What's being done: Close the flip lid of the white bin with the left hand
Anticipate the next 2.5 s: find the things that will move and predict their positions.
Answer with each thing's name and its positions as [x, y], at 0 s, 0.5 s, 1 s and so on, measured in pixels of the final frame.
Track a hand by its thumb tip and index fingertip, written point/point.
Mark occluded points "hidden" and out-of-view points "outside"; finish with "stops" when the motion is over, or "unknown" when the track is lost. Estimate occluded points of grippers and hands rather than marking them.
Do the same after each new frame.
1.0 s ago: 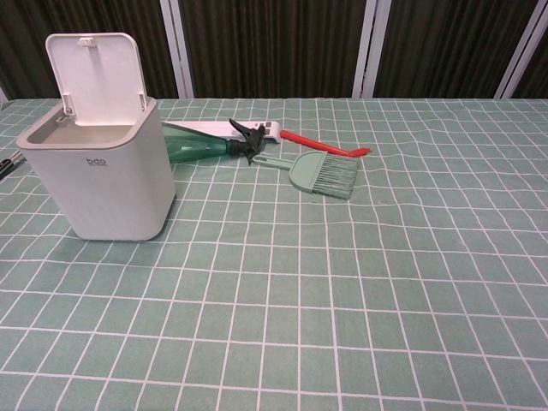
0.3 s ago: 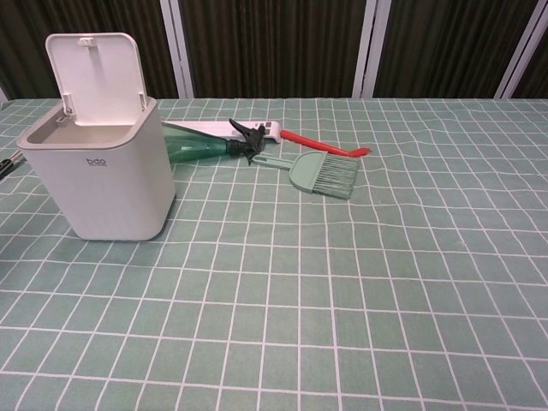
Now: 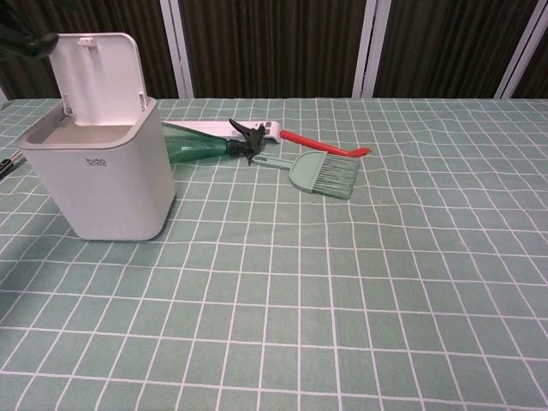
white bin with flip lid: [103, 147] [103, 147] [102, 148] [98, 155] [94, 166] [93, 171]
left robot hand: [56, 37]/[74, 5] [83, 40]/[101, 25] [79, 50]/[98, 33] [60, 68]/[89, 58] [41, 92]/[88, 100] [26, 114]/[83, 128]

